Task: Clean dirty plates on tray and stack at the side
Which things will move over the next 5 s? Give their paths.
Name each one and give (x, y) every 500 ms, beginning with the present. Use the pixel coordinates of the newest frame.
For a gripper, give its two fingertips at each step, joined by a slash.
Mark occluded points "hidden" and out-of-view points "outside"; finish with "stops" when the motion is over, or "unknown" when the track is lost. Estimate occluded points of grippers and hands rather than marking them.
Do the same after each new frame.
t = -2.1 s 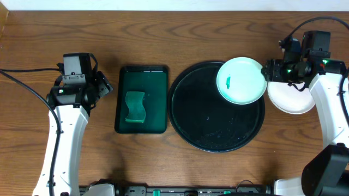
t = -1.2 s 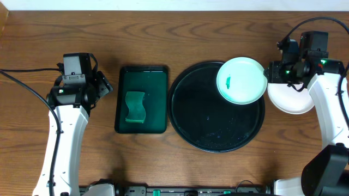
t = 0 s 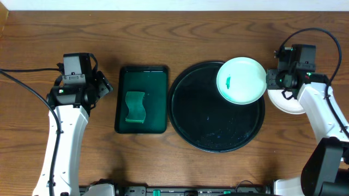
mint green plate: (242, 81) (242, 81) (242, 81) (242, 81) (242, 81) (242, 81) (242, 81) (238, 84) (217, 95) (210, 98) (209, 99)
robot's right gripper: (267, 77)/(279, 77) (266, 79)/(275, 79) (266, 79)/(272, 79) (265, 76)/(271, 76) (266, 77)/(268, 77) (265, 77)/(268, 77) (264, 78)/(267, 78) (262, 82)/(262, 82) (239, 92)/(239, 92) (231, 95)/(232, 95) (229, 90)/(233, 89)

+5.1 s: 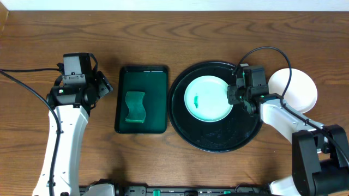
mint green plate: (209, 99) (209, 99) (209, 99) (209, 99) (214, 103) (215, 103) (215, 103) stops
robot's right gripper: (228, 89)/(234, 88) (229, 96)/(235, 95) (230, 84)/(239, 82) (229, 92)/(231, 91) (237, 98)/(237, 98) (236, 99)/(243, 97) (238, 97)/(238, 97) (241, 96)/(241, 96) (238, 95)/(243, 95) stops

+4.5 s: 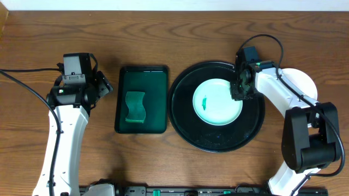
robot's left gripper: (79, 95)/(101, 83) (79, 94)/(100, 82) (90, 108)/(110, 97) (112, 107)/(123, 104) (127, 106)/(138, 103) (129, 106)/(140, 104) (131, 107)/(141, 105) (132, 107)/(139, 105) stops
robot's right gripper: (236, 96)/(244, 95) (236, 96)/(244, 95) (236, 96)/(243, 95) (236, 96)/(243, 95) (236, 96)/(243, 95) (236, 96)/(243, 95) (236, 96)/(243, 95) (236, 96)/(244, 96) (239, 99)/(239, 99) (237, 97)/(237, 97) (237, 96)/(237, 96)

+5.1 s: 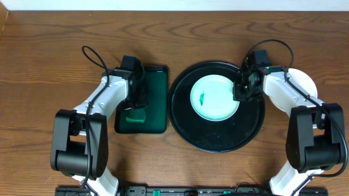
mint green plate: (215, 98) (213, 98) (212, 98) (211, 99) (209, 100) (209, 101) (207, 102) stops
green sponge: (136, 107) (136, 108) (136, 96) (139, 92) (143, 91) (143, 91) (143, 91) (143, 90) (139, 82) (179, 85) (197, 93)
robot's left gripper: (135, 106)/(137, 106) (135, 108)/(136, 108) (136, 97)/(137, 97) (139, 86)/(140, 86) (142, 88)/(143, 88) (142, 88)/(143, 88) (142, 88)/(143, 88) (142, 87)/(143, 87) (138, 79)/(139, 79) (178, 82)/(180, 82) (196, 90)/(197, 90)
robot's right gripper: (237, 97)/(237, 97) (235, 97)/(235, 97) (235, 97)/(235, 97) (232, 97)/(232, 97) (232, 98)/(232, 98) (227, 97)/(234, 96) (229, 99)/(229, 99) (227, 100)/(232, 99) (229, 99)/(229, 99) (227, 97)/(231, 97) (227, 97)/(228, 97)

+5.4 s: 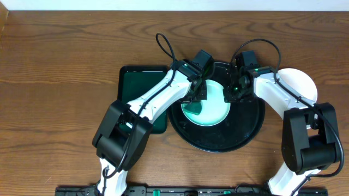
green sponge: (195, 101) (195, 101) (197, 103) (203, 104) (199, 95) (196, 102) (201, 105) (202, 104) (199, 99) (196, 93) (193, 93)
robot's left gripper: (194, 98)/(195, 98) (192, 98)/(193, 98) (195, 101)/(196, 101) (209, 104)/(210, 104) (199, 89)/(201, 89) (195, 100)/(196, 100) (199, 102)/(200, 102) (209, 99)/(210, 99) (197, 87)/(199, 87) (194, 85)/(196, 85) (193, 89)/(194, 89)

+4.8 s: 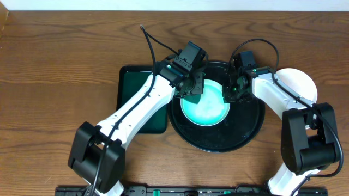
green sponge: (194, 89) (193, 99) (199, 104) (202, 99) (200, 97) (196, 102) (199, 106) (170, 93) (133, 95) (134, 101) (136, 108)
robot's left gripper: (193, 86)/(194, 86) (191, 97)/(192, 97) (199, 103)/(200, 103) (209, 101)/(210, 101) (194, 94)/(195, 94) (194, 102)/(195, 102) (209, 109)/(210, 109) (164, 92)/(165, 92) (130, 91)/(131, 91) (133, 99)/(135, 99) (129, 104)/(140, 102)

